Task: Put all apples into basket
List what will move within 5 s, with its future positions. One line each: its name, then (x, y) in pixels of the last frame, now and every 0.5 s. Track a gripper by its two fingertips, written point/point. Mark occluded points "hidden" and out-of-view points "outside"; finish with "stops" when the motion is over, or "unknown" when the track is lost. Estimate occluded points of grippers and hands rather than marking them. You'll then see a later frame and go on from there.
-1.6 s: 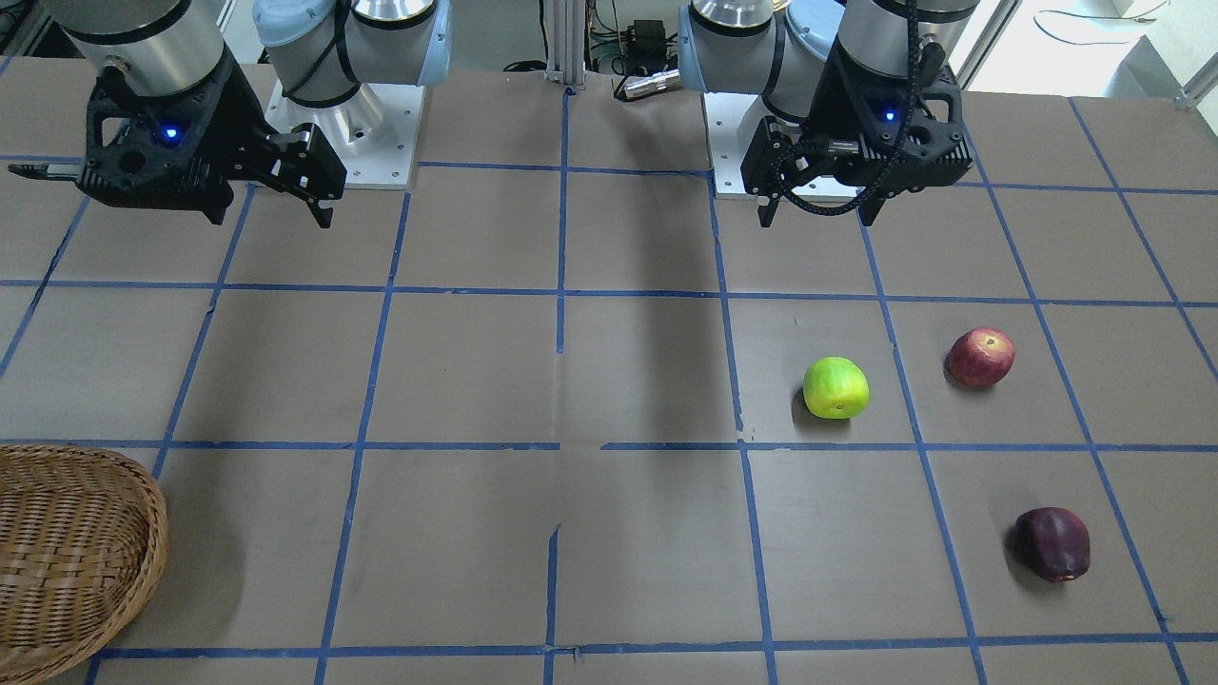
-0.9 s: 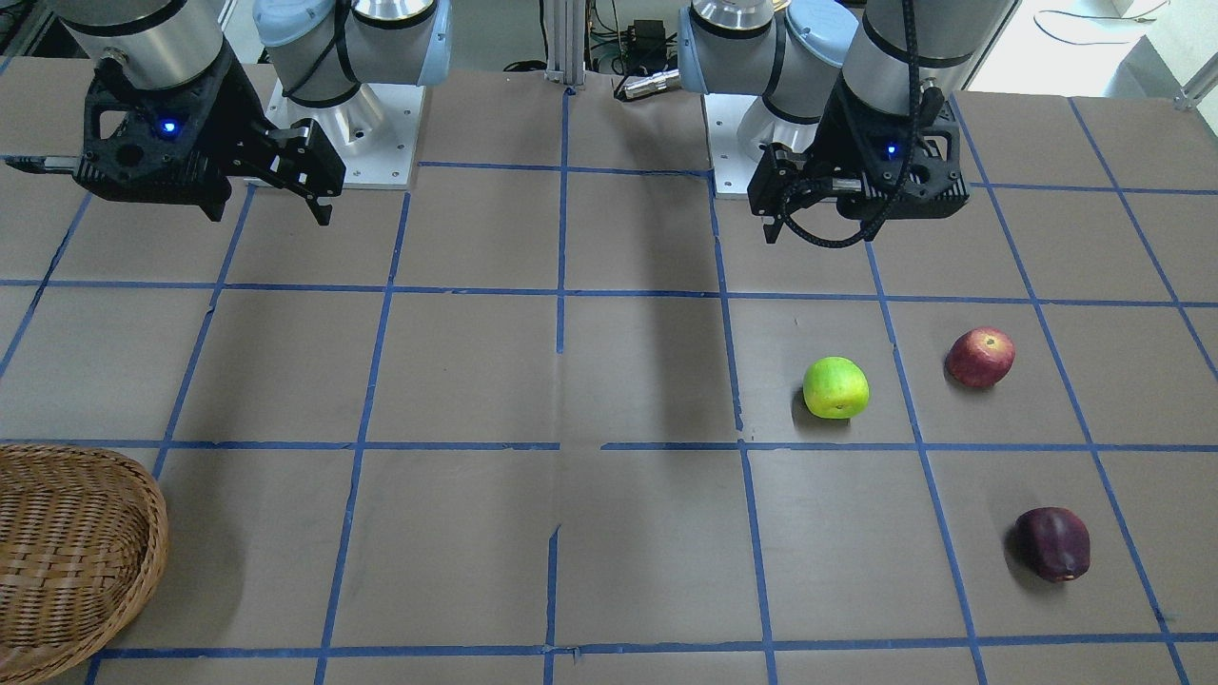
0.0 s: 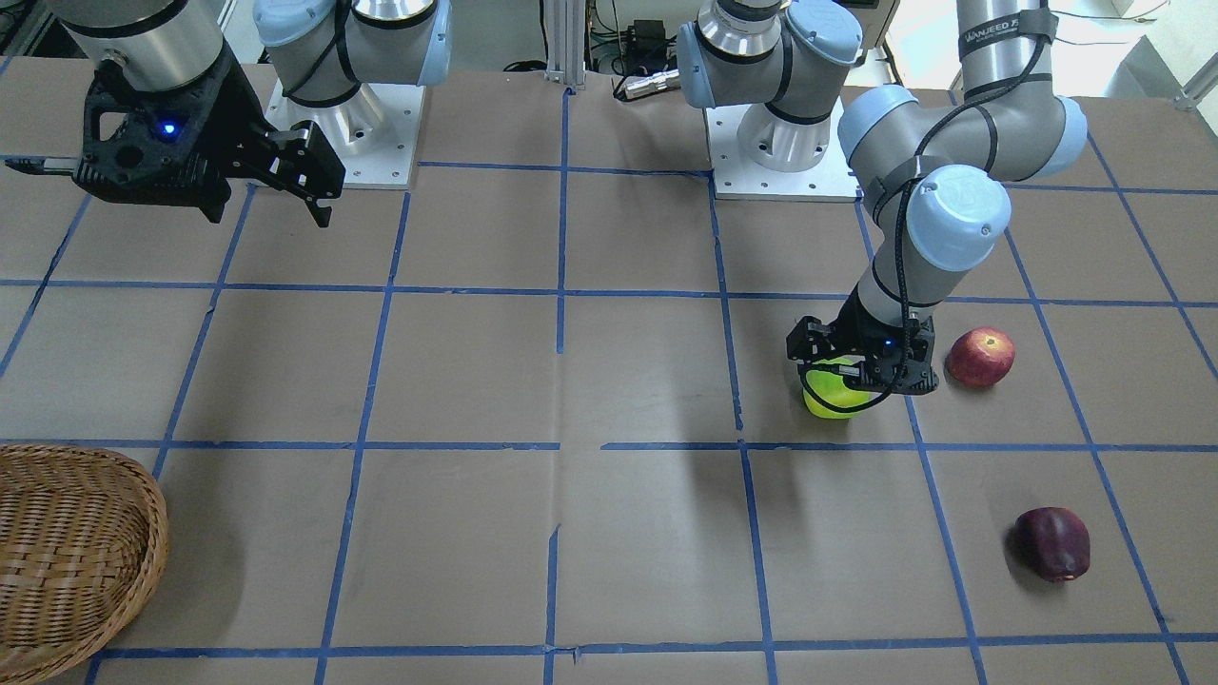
green apple: (835, 388) (820, 399) (805, 410) (751, 418) (643, 423) (548, 426) stops
robot's left gripper: (870, 374)/(802, 368) (860, 387)/(797, 381) (852, 400)/(798, 399) (751, 413)/(695, 423) (598, 403)/(542, 419) (581, 411)/(516, 428) (665, 413)/(592, 429) (871, 401)/(791, 399) (1018, 390)/(942, 377) (1055, 371)/(990, 359) (1031, 365)/(972, 355)
robot's right gripper: (325, 225)/(228, 221) (323, 226)/(226, 221) (321, 226)/(223, 221) (314, 231)/(216, 226) (311, 234)/(213, 228) (302, 239)/(205, 232) (253, 280)/(157, 265) (278, 314)/(184, 300) (433, 348)/(343, 353) (546, 403)/(469, 422) (582, 411)/(513, 432)

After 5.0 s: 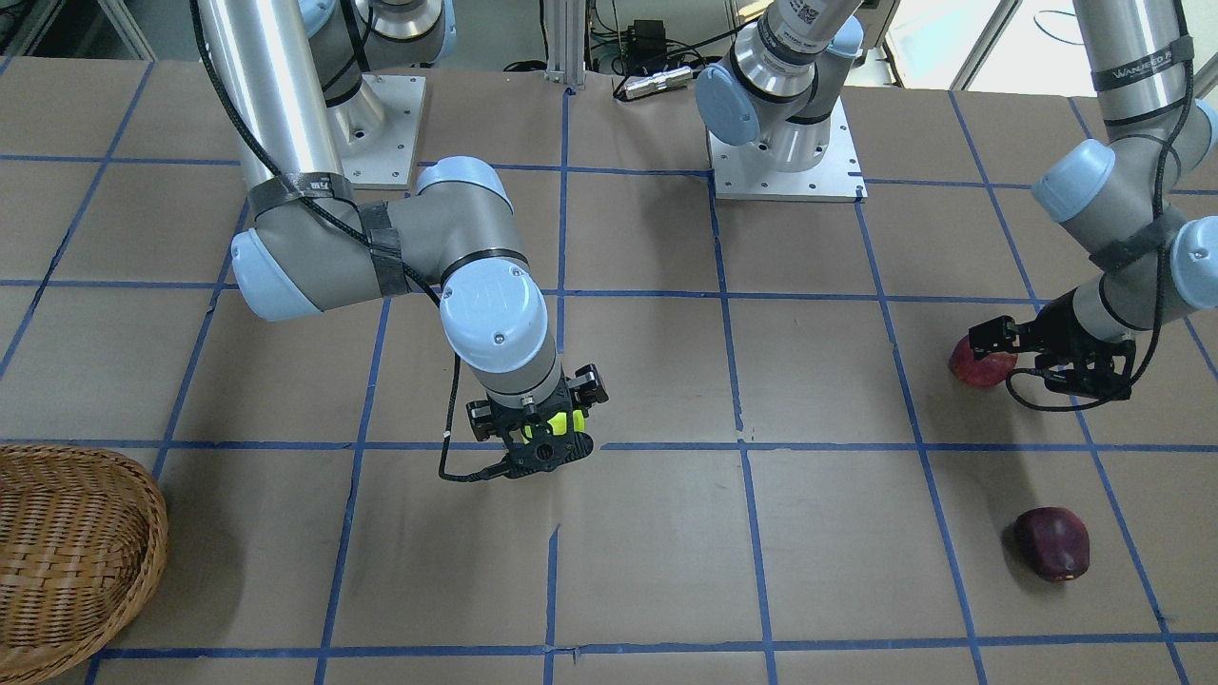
green apple: (552, 421) (543, 426) (535, 432) (527, 438) hidden hidden hidden hidden hidden hidden hidden
red apple: (980, 358) (978, 357) (976, 356) (957, 359) (823, 386) (689, 412) (586, 436) (579, 450) (571, 464) stops
robot's left gripper: (1030, 365)/(971, 356) (1015, 370)/(958, 361) (1001, 362)/(947, 353) (997, 369)/(952, 362) (922, 413)/(869, 416) (700, 413)/(652, 437) (609, 422)/(557, 450) (649, 427)/(591, 461) (854, 461)/(784, 484) (1054, 519)/(975, 515) (1112, 544)/(1037, 529)
robot's right gripper: (581, 410)/(514, 431) (586, 401)/(521, 422) (590, 414)/(528, 435) (540, 430)/(476, 445) (279, 477)/(200, 473) (11, 517)/outside outside outside (95, 527)/outside (383, 482)/(300, 488) (548, 454)/(474, 448)

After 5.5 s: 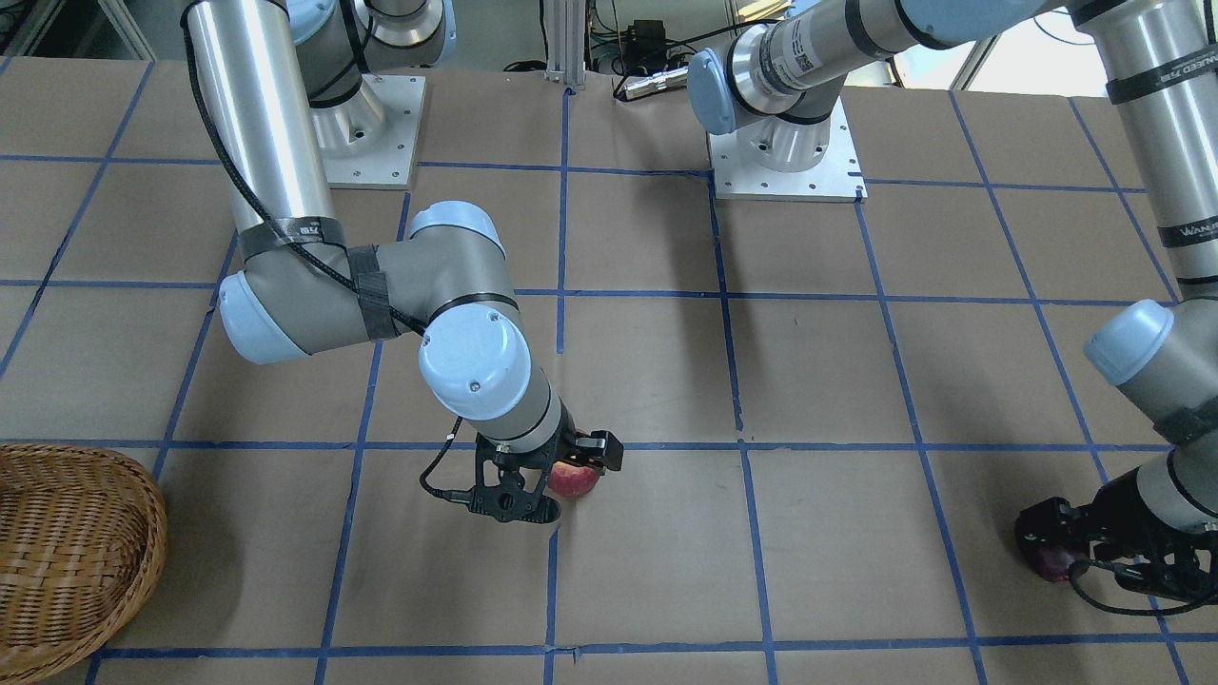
red apple: (571, 464) (571, 464) (565, 467) (408, 484) (186, 507) (44, 529) (21, 548) stops
dark purple apple: (1051, 544) (1051, 544) (991, 505) (847, 472) (671, 444) (563, 426) (556, 422) stops
robot's left gripper: (1092, 556)/(1022, 542) (1076, 553)/(1015, 542) (1022, 511)/(968, 510) (874, 456)/(820, 468) (679, 430)/(629, 453) (584, 414)/(534, 434) (597, 393)/(529, 417) (682, 303)/(605, 315) (767, 224)/(683, 223) (816, 233)/(726, 231) (833, 245)/(740, 242)
robot's right gripper: (600, 465)/(530, 456) (604, 460)/(538, 450) (597, 457)/(543, 448) (517, 479)/(457, 465) (258, 515)/(189, 496) (71, 523)/outside (48, 543)/outside (43, 538)/outside (31, 524)/outside (203, 480)/(107, 493) (450, 428)/(370, 457)

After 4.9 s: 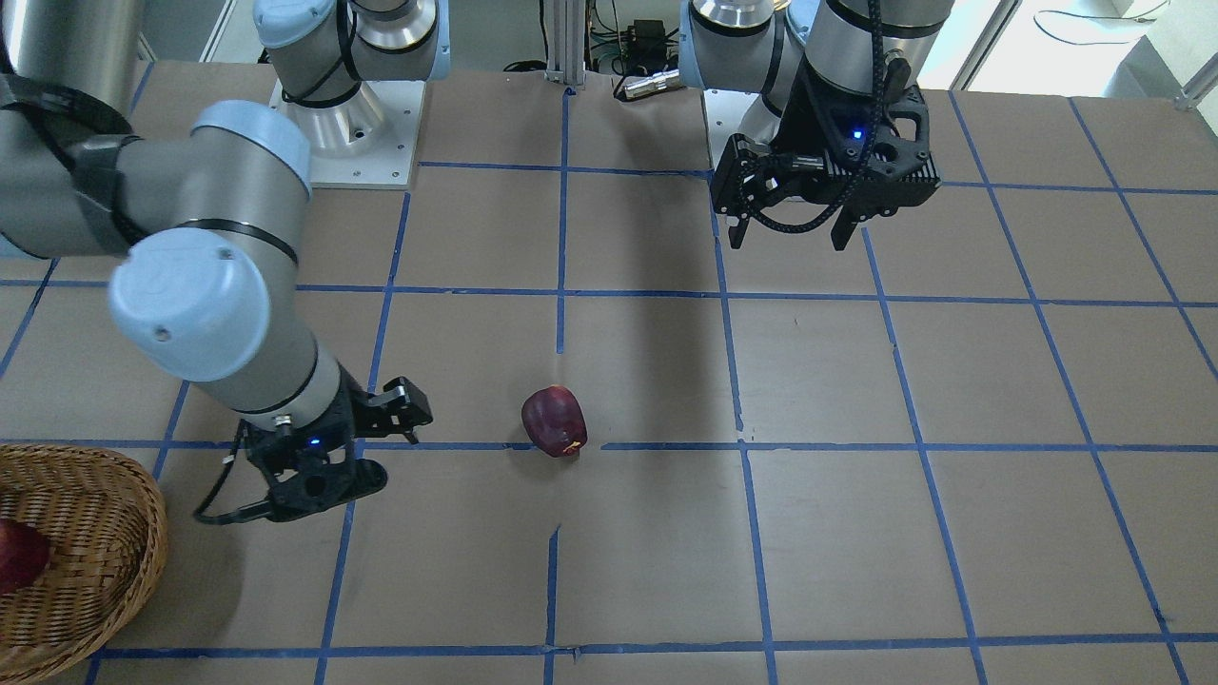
dark purple apple: (554, 421) (554, 421) (554, 421) (554, 421) (554, 421) (552, 430) (401, 463) (219, 501) (37, 539) (39, 553) (51, 566)
robot's left gripper: (830, 245)/(737, 243) (855, 245)/(761, 243) (866, 249)/(771, 247) stops
robot's right gripper: (410, 437)/(326, 466) (532, 413)/(461, 446) (573, 413)/(510, 446) (582, 407)/(521, 439) (579, 400)/(520, 431) (574, 410)/(524, 432) (475, 459)/(416, 472) (231, 508)/(164, 505) (90, 526)/(19, 523) (84, 535)/(16, 532) (86, 537)/outside

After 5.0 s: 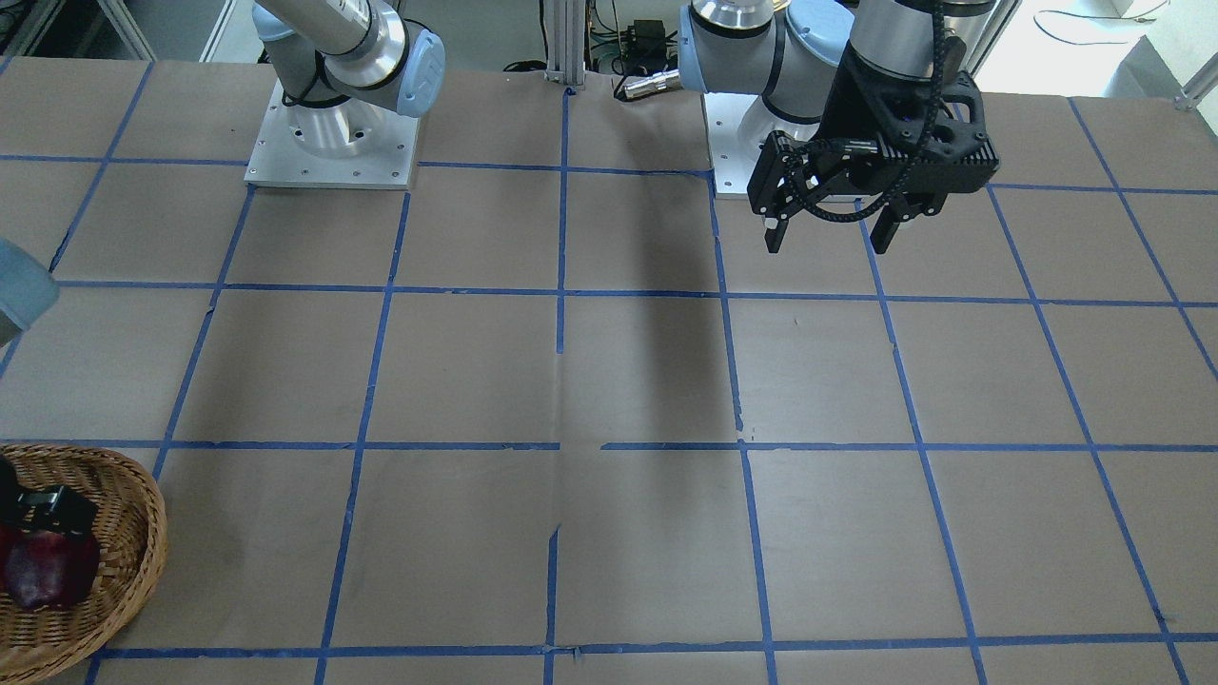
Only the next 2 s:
robot's right gripper: (85, 537)/outside (94, 484)/outside (210, 358)/(113, 357) (323, 276)/(227, 276) (321, 255)/(225, 253)

